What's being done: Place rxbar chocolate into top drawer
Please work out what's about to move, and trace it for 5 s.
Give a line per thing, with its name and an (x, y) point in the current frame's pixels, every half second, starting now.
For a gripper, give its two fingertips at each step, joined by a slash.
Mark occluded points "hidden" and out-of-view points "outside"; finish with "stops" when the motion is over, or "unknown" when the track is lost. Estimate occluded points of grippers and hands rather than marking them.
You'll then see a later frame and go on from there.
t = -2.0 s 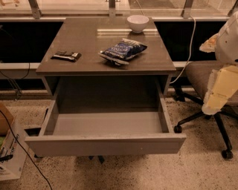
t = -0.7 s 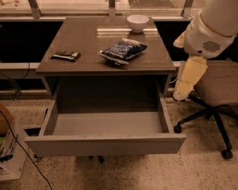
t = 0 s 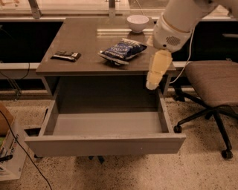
robot gripper: (151, 87)/(148, 43) (134, 78)/(133, 37) (128, 76)/(129, 36) (103, 66)/(108, 30) (87, 63)/(93, 31) (77, 61)/(83, 32) (73, 60)/(79, 33) (72, 59)/(81, 34) (68, 60)/(78, 35) (64, 63)/(74, 39) (61, 66)/(73, 42)

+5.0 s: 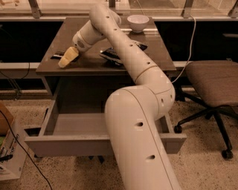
dark chocolate rxbar: (66, 56) (65, 57) (64, 57) (68, 54) (72, 54) (78, 59) (90, 72) (93, 82) (98, 89) (104, 94) (110, 100)
robot gripper: (61, 66)/(73, 42) (62, 61)/(68, 50) (62, 58)/(66, 52) (65, 56)/(69, 50) (69, 56)/(73, 50) (76, 62)/(80, 55) (87, 77)/(91, 69) (90, 87)/(94, 78) (95, 93)/(99, 85) (101, 99)/(105, 91) (108, 104)/(111, 96)

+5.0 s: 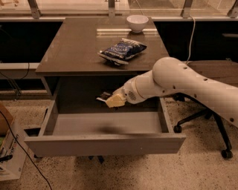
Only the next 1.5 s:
dark chocolate rxbar: (110, 100) (120, 109) (127, 115) (131, 117)
robot gripper: (108, 104)/(111, 96) (118, 112)/(121, 105) (126, 117)/(129, 111) (129, 119)/(132, 113)

